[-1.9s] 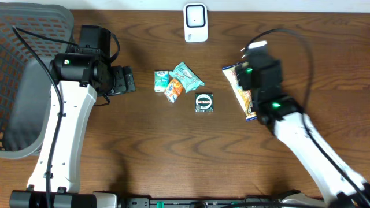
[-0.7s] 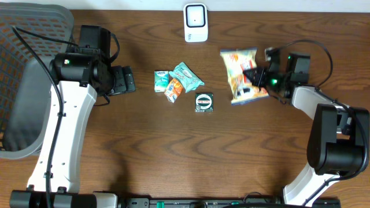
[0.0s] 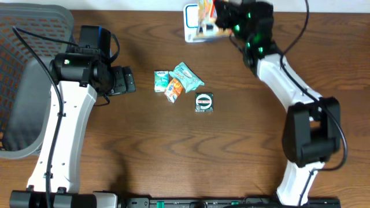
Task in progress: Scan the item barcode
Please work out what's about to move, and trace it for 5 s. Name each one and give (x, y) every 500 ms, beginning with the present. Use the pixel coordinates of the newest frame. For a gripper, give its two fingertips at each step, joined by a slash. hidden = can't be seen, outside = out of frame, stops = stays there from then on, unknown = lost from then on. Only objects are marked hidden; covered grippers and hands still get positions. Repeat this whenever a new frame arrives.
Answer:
yellow snack bag: (210, 15) (198, 24) (258, 49) (318, 74) (355, 90) (357, 92) stops
robot's right gripper: outside (201, 19)/(201, 19) (224, 3)/(224, 3) (330, 39)/(339, 42) (316, 46)/(340, 57) (239, 68)/(256, 73) (207, 103)/(220, 103) (203, 103)/(209, 104) (212, 101)/(212, 101) (187, 104)/(211, 97) (189, 115)/(213, 106)

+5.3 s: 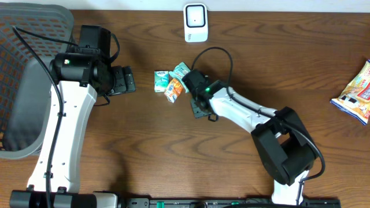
small dark box with white ring label: hidden hidden (221, 118) (221, 118) (221, 118) (221, 118) (221, 118) (221, 118) (202, 95) (196, 82) (195, 73)
robot's right gripper: (199, 109)/(213, 106) (209, 104)/(221, 101) (209, 108)/(231, 107) (207, 105)/(230, 93) (216, 134)/(229, 115) (215, 128)/(230, 108) (220, 126)/(230, 115) (221, 126)/(229, 117) (200, 102)/(208, 95) (191, 89)/(197, 87) (190, 76)/(192, 76)

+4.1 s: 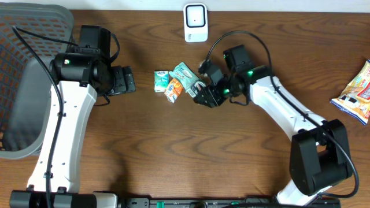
small dark box with white ring label: (197, 89) (196, 80) (194, 72) (195, 67) (204, 76) hidden hidden hidden hidden (241, 95) (240, 95)
robot's right gripper: (194, 98)/(202, 91) (190, 87)/(195, 87) (192, 74)/(194, 74) (192, 74)/(194, 74) (204, 84)/(215, 83) (233, 94)/(246, 91) (242, 92)/(255, 87) (234, 100)/(247, 93) (230, 100)/(247, 90) (237, 81)/(260, 77) (236, 91)/(253, 91)

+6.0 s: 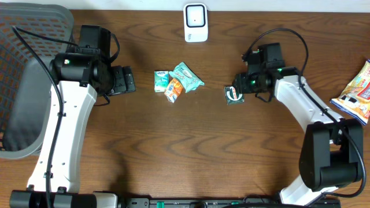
small dark box with white ring label: (234, 94) (233, 94) (231, 94) hidden hidden hidden hidden (226, 95) hidden hidden hidden
robot's right gripper: (233, 85)/(245, 84) (231, 98)/(251, 95) (226, 98)/(247, 94) (219, 99)/(240, 94) (223, 98)/(242, 93) (227, 93)/(243, 89) (225, 96)/(243, 92) (221, 101)/(238, 96) (220, 101)/(234, 98) (218, 91)/(235, 87) (223, 92)/(238, 89)

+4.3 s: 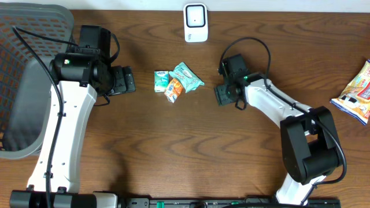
small dark box with white ring label: hidden hidden (224, 94) (223, 94) (220, 94) (213, 94) (214, 88) (210, 35) (199, 14) (199, 9) (241, 16)
robot's right gripper: (219, 95)/(235, 91) (223, 92)/(239, 88) (222, 95)/(238, 91) (221, 97)/(236, 93) (214, 103)/(229, 99) (215, 98)/(220, 97) (217, 93)/(217, 93) (213, 42)/(214, 42) (201, 7)/(202, 7) (202, 17)/(203, 16) (239, 20)/(240, 20)

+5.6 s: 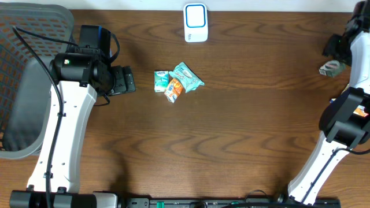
small dark box with white ring label: (331, 69) (336, 75) stops
teal wipes pouch: (187, 77) (187, 77) (187, 77) (186, 77) (186, 79) (196, 82) (199, 83) (199, 85) (205, 89) (218, 95) (223, 98)
robot's right gripper: (328, 53)/(347, 61) (292, 47)/(311, 57) (207, 65)/(225, 64) (180, 80)/(194, 72) (180, 84)/(188, 79) (201, 85)/(205, 82) (186, 80)/(201, 71) (198, 81)/(198, 81) (196, 78)/(196, 78) (217, 92)/(219, 93) (237, 76)/(247, 82)

